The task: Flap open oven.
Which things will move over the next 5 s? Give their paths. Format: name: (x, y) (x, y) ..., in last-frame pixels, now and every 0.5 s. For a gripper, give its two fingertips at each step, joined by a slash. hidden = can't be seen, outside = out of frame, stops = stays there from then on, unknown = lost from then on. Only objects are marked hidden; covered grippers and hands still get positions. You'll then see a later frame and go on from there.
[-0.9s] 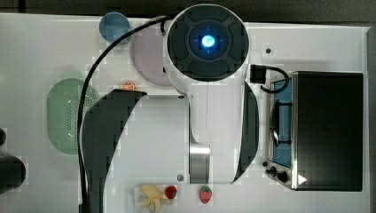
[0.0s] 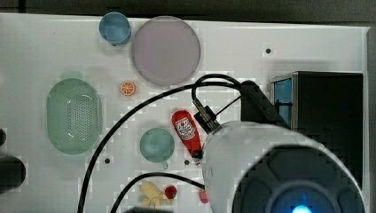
blue oven door with black handle: (281, 122) (281, 122) (281, 122) (281, 122) (281, 122) (281, 122) (281, 122) hidden (263, 122) (251, 121) (250, 121)
gripper: (230, 152)/(214, 130) (234, 144)/(224, 132) (278, 132)/(267, 126) (297, 124)/(286, 122) (295, 130)/(286, 129) (294, 130)/(284, 129) (293, 129)/(283, 128) (276, 124)/(266, 125) (255, 121)/(246, 121) (231, 124)/(224, 125) (229, 120)/(223, 120)

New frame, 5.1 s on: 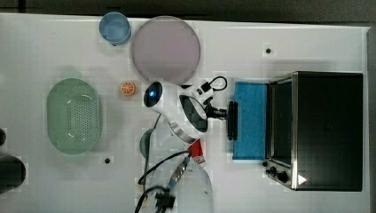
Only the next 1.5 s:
gripper: (225, 117)/(218, 116) (206, 100)/(199, 94) (210, 112)/(203, 104) (212, 137)/(203, 126)

